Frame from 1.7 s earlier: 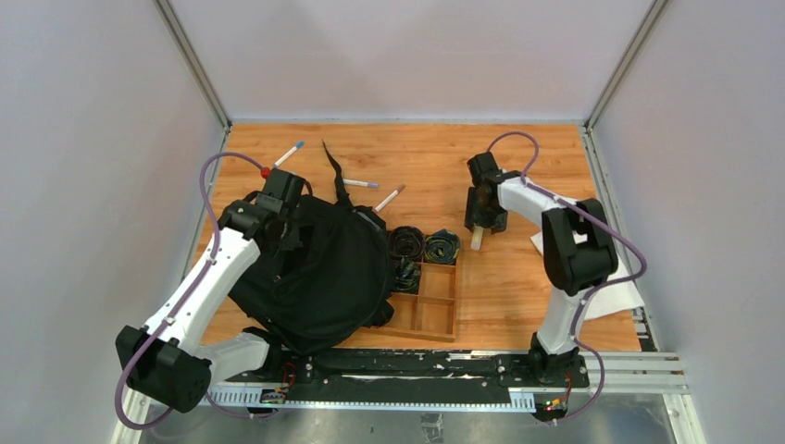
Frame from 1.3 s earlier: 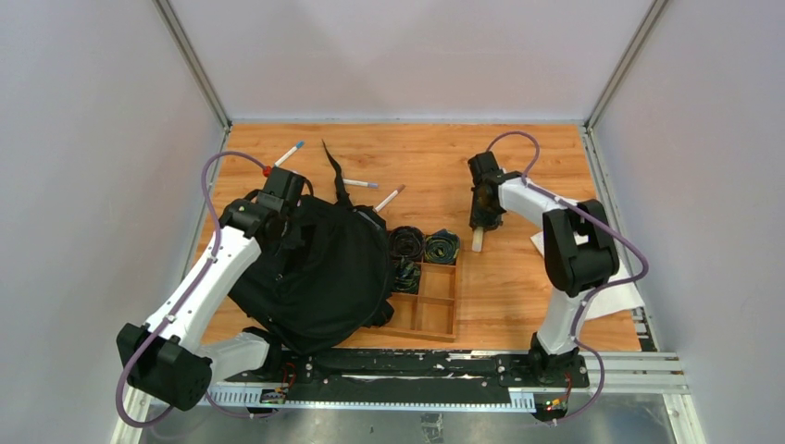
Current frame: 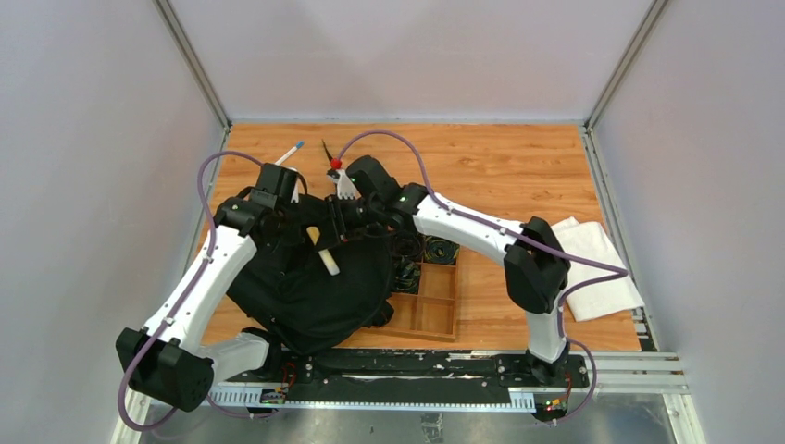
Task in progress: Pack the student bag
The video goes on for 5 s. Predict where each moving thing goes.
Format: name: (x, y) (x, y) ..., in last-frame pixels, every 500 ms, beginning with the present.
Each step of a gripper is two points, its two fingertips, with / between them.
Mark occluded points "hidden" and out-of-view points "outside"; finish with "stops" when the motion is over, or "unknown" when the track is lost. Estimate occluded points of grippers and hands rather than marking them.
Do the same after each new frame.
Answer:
pale yellow highlighter: (323, 250) (310, 248) (302, 245) (299, 240) (298, 240) (303, 243) (302, 243) (300, 245) (295, 252) (294, 255) hidden
robot's left gripper: (295, 240)/(295, 240) (293, 237)/(293, 237) (295, 237)/(295, 237) (296, 235)/(296, 235) (295, 236)/(295, 236) (294, 238)/(294, 238) (294, 240)/(294, 240) (295, 243)/(295, 243) (294, 245)/(294, 245) (298, 254)/(298, 254) (285, 252)/(312, 247)
robot's right gripper: (317, 249)/(322, 248) (302, 253)/(307, 253) (299, 233)/(304, 236) (298, 226)/(304, 230) (296, 226)/(306, 231) (304, 230)/(306, 230) (307, 231)/(307, 231) (308, 231)/(308, 231) (300, 244)/(300, 244) (364, 208)/(377, 209) (385, 194)/(405, 196)

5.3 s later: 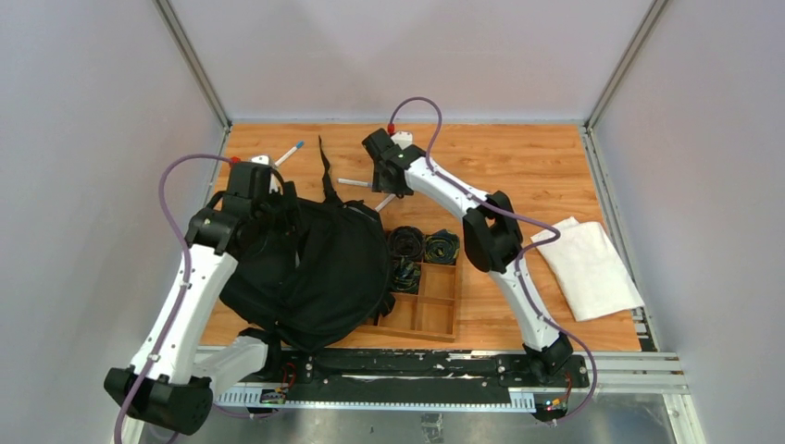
white marker with pinkish-brown cap: (389, 197) (400, 198) (426, 198) (445, 198) (431, 205) (407, 212) (368, 238) (327, 259) (305, 250) (292, 244) (286, 242)
robot's left gripper: (272, 228)/(302, 221) (265, 196)/(301, 186) (292, 159)/(326, 151) (277, 156)/(308, 151) (264, 187)/(301, 182) (268, 254)/(299, 253) (278, 251)/(287, 250) (282, 243)/(282, 243) stops
robot's right gripper: (384, 190)/(404, 193) (394, 196)/(400, 196) (434, 194)/(434, 194) (447, 192)/(447, 192) (448, 168)/(449, 168) (407, 197)/(407, 197) (366, 233)/(367, 233) (325, 255)/(325, 255) (294, 250)/(294, 250) (293, 233)/(293, 233) (281, 226)/(282, 226)

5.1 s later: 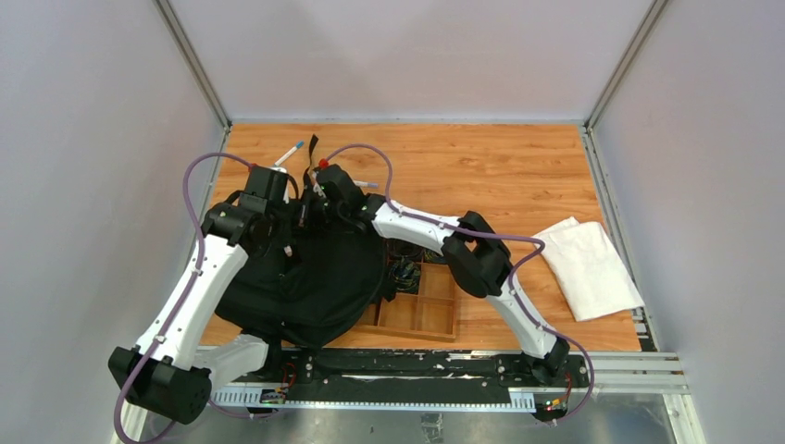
white marker with blue cap: (288, 153) (288, 153) (288, 153) (288, 153) (288, 153) (288, 153) (289, 154) (294, 159) (345, 162) (419, 181) (431, 195)
robot's left gripper: (285, 240)/(285, 240) (284, 244)/(284, 244) (273, 245)/(300, 243) (271, 163)/(302, 160) (271, 150)/(302, 154) (260, 155)/(288, 153) (273, 160)/(294, 158) (290, 159)/(290, 159) (303, 139)/(303, 139) (418, 197)/(418, 197) (428, 204)/(428, 204)
robot's right gripper: (282, 229)/(282, 229) (294, 237)/(303, 240) (341, 229)/(353, 230) (444, 221)/(463, 225) (448, 233)/(468, 235) (438, 236)/(458, 238) (435, 236)/(453, 238) (434, 235)/(451, 238) (441, 226)/(460, 228) (451, 190)/(470, 196) (437, 184)/(452, 195)

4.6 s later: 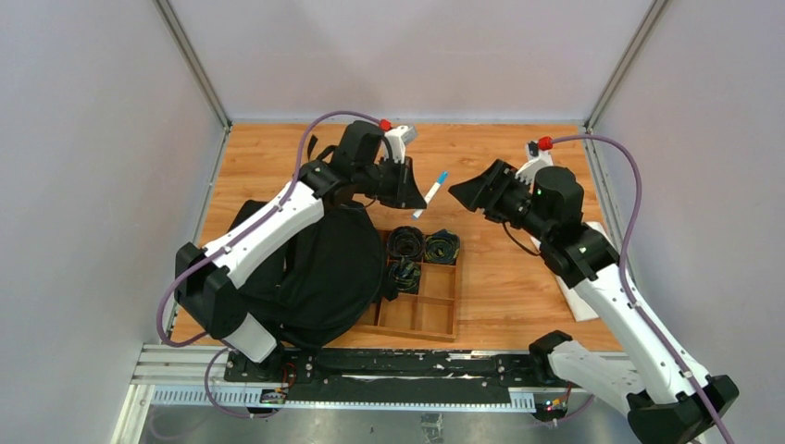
white marker with blue cap: (430, 195) (432, 195) (411, 209) (390, 223) (368, 230) (339, 233) (313, 236) (300, 242) (296, 254) stops
robot's left gripper: (425, 204)/(425, 204) (427, 206)/(427, 206) (407, 204)/(428, 209) (281, 222)/(310, 221) (268, 241)/(285, 242) (276, 239)/(276, 239) (282, 240)/(282, 240) (284, 242)/(284, 242) stops
robot's right gripper: (452, 187)/(469, 194) (432, 186)/(443, 195) (430, 189)/(430, 190) (408, 206)/(409, 207) (365, 224)/(365, 224) (334, 228)/(335, 228) (309, 230)/(310, 230) (296, 236)/(297, 237) (293, 252)/(293, 252) (287, 250)/(294, 252) (296, 250)/(309, 251)

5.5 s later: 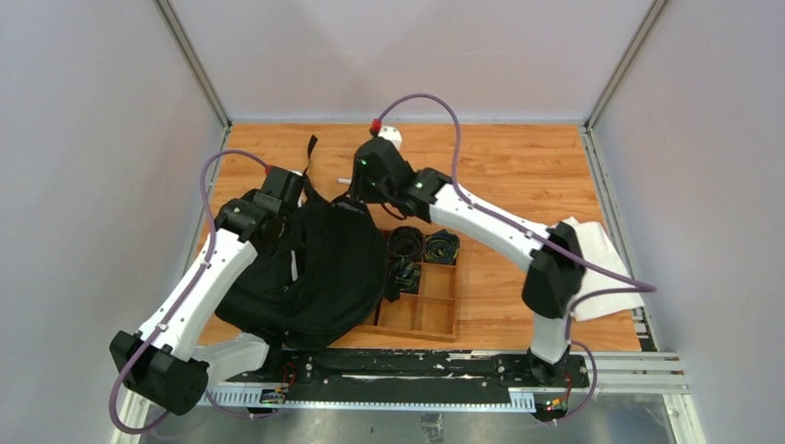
white marker with purple cap: (358, 183) (358, 183) (358, 183) (367, 184) (389, 187) (430, 180) (466, 169) (491, 159) (502, 163) (507, 175) (490, 192)
robot's left gripper: (293, 244)/(293, 244) (298, 246)/(298, 246) (300, 243)/(300, 243) (300, 244)/(300, 244) (301, 244)/(301, 244) (304, 244)/(304, 244) (308, 243)/(308, 243) stops
robot's right gripper: (350, 190)/(366, 190) (378, 184)/(394, 182) (373, 191)/(390, 181) (361, 191)/(378, 178) (381, 186)/(381, 186) (429, 186)/(429, 186) (431, 172)/(445, 168) (472, 155)/(496, 150) (499, 154)/(516, 154) (508, 164)/(508, 164) (512, 184)/(512, 184)

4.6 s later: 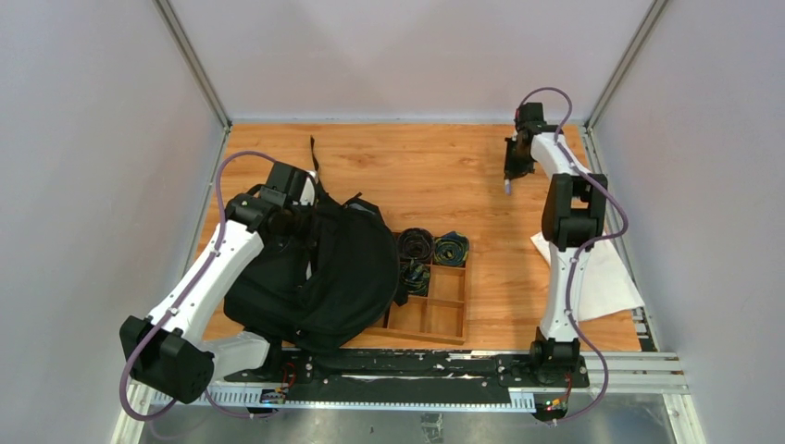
white marker with purple cap: (508, 178) (483, 197) (420, 230) (340, 270) (323, 262) (317, 265) (324, 282) (327, 287) (329, 289) (331, 289) (339, 279)
robot's right gripper: (509, 178)/(509, 178) (504, 193)/(505, 193) (406, 242)/(406, 242) (341, 270)/(341, 269) (313, 257)/(313, 257) (318, 250)/(318, 250) (328, 264)/(338, 263) (336, 269)/(348, 267) (329, 275)/(342, 276) (333, 274)/(335, 274) (337, 255)/(337, 255)

